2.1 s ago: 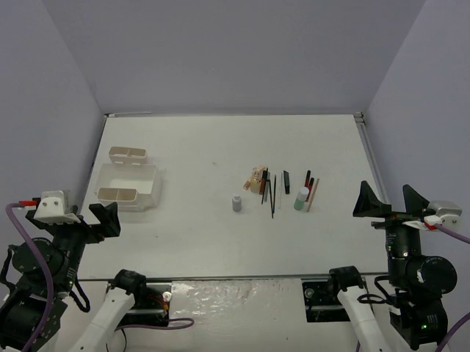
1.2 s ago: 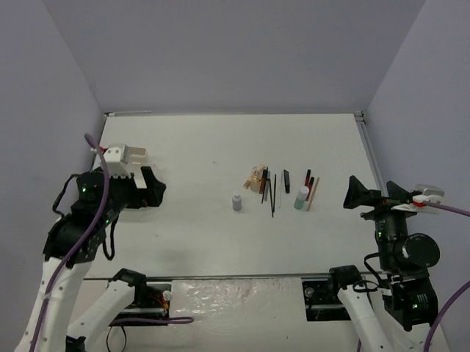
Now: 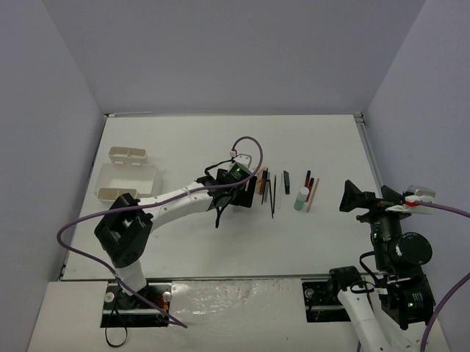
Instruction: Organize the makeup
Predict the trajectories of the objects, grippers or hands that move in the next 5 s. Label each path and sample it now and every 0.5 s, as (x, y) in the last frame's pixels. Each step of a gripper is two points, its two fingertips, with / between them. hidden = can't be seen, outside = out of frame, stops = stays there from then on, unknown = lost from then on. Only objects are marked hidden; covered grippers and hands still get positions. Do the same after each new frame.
small white bottle: hidden hidden hidden hidden (154, 155) (140, 157) (145, 173) (147, 179) stops
robot's left gripper: (229, 195)/(248, 199) (232, 196)/(246, 200) (234, 197)/(242, 198) (229, 191)/(237, 193) (153, 150)/(162, 149) (132, 157)/(141, 156) (140, 173)/(148, 172) (142, 175)/(150, 174) (136, 177)/(153, 174) (128, 159)/(151, 153) (200, 149)/(226, 153)
robot's right gripper: (348, 180)/(383, 184) (350, 182)/(384, 186) (350, 183)/(385, 188) (351, 183)/(386, 188) (351, 185)/(385, 189) (352, 190)/(387, 194) (352, 191)/(387, 194) (352, 192)/(387, 195) (352, 192)/(386, 195) (351, 192)/(386, 195) (349, 189)/(384, 192)

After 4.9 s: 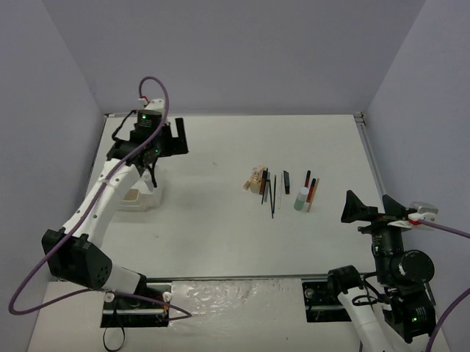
beige foundation bottle: (256, 180) (256, 180) (256, 180) (256, 180) (237, 171) (202, 153) (144, 158) (129, 168) (134, 178) stops
robot's left gripper: (161, 147)/(186, 145) (238, 156)/(263, 167) (243, 169)/(266, 180) (247, 174)/(262, 181) (251, 177)/(259, 180) (232, 159)/(241, 162) (124, 155)/(135, 153) (119, 165)/(129, 162) (125, 174)/(134, 172) (128, 179)/(137, 177) (120, 182)/(142, 176)

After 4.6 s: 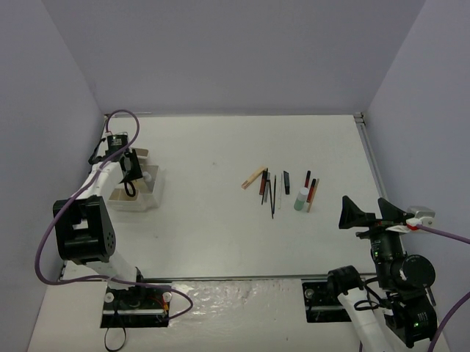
green bottle with white cap: (301, 199) (301, 199) (301, 199) (301, 199) (301, 199) (296, 200) (283, 198) hidden hidden (214, 201) (214, 201)
robot's left gripper: (128, 179)/(137, 177) (118, 179)/(141, 173) (105, 156)/(134, 146) (142, 173)/(172, 172) (145, 189)/(173, 189) (144, 188)/(172, 189) (144, 188)/(172, 189) (143, 188)/(172, 189) (143, 188)/(172, 188) (148, 186)/(176, 188) (184, 182)/(211, 189)
robot's right gripper: (346, 195)/(380, 196) (346, 195)/(380, 196) (337, 180)/(370, 183) (297, 187)/(324, 192) (289, 194)/(310, 198) (297, 197)/(304, 198) (256, 182)/(264, 181) (214, 202)/(220, 197) (209, 206)/(217, 200) (199, 204)/(219, 186) (249, 187)/(277, 172)

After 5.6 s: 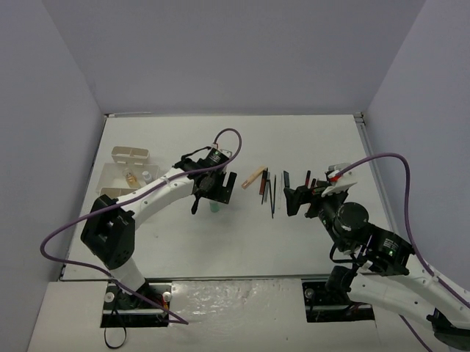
green bottle with white cap: (214, 201) (212, 198) (210, 195) (164, 173) (119, 160) (109, 170) (112, 180) stops
robot's left gripper: (204, 194)/(225, 201) (208, 198)/(222, 202) (211, 199)/(218, 201) (156, 157)/(166, 157) (96, 162)/(105, 158) (104, 170)/(112, 166) (109, 184)/(116, 180) (107, 186)/(119, 180) (101, 186)/(117, 179) (88, 168)/(108, 158) (142, 158)/(171, 155)
robot's right gripper: (284, 188)/(316, 181) (287, 190)/(318, 183) (289, 190)/(320, 183) (288, 190)/(319, 183) (282, 194)/(312, 184) (287, 197)/(315, 186) (286, 198)/(315, 186) (286, 197)/(315, 186) (288, 198)/(316, 187) (282, 195)/(311, 186) (259, 185)/(287, 183)

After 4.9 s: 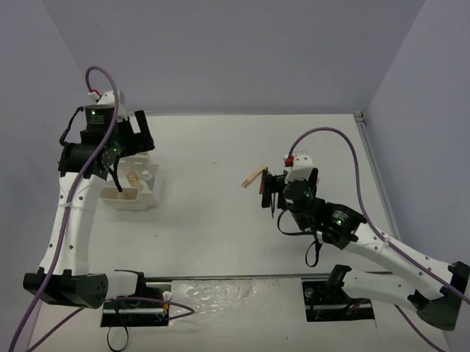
beige makeup tube: (253, 177) (253, 177) hidden hidden (212, 188) (203, 192) (205, 188) (200, 183) (146, 154) (120, 142) (119, 145)
robot's left gripper: (123, 148)/(151, 142) (161, 182)/(187, 183) (161, 180)/(188, 182) (162, 180)/(188, 182) (172, 179)/(197, 178) (183, 180)/(205, 174) (204, 181)/(212, 179) (203, 177)/(206, 177) (139, 135)/(143, 133) (112, 131)/(115, 129) (110, 133)/(114, 131)
robot's right gripper: (264, 188)/(294, 184) (234, 173)/(257, 173) (238, 184)/(254, 187) (245, 182)/(249, 183) (216, 200)/(220, 199) (206, 203)/(210, 201) (207, 199)/(211, 197) (202, 203)/(223, 191) (229, 195)/(256, 185) (252, 196)/(280, 189) (257, 199)/(285, 192)

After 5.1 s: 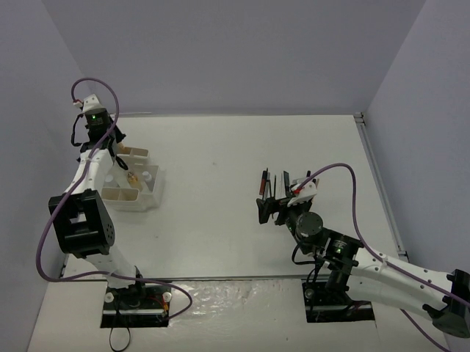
black rectangular lipstick tube: (286, 183) (286, 183) (286, 183) hidden hidden (269, 167) (235, 184) (223, 192) (225, 191) (225, 189) (208, 171)
robot's left gripper: (111, 134)/(115, 132) (100, 140)/(118, 131) (114, 144)/(142, 133) (155, 187)/(181, 185) (157, 186)/(183, 185) (166, 186)/(190, 184) (203, 171)/(226, 173) (212, 176)/(231, 174) (221, 182)/(229, 181) (227, 184)/(230, 184) (202, 159)/(205, 158)
robot's right gripper: (258, 199)/(286, 192) (264, 200)/(292, 194) (288, 180)/(311, 184) (285, 186)/(296, 187) (286, 186)/(290, 187) (272, 176)/(277, 176) (228, 196)/(232, 194) (222, 199)/(226, 196) (225, 197)/(229, 194) (226, 196)/(231, 194) (227, 200)/(253, 190)

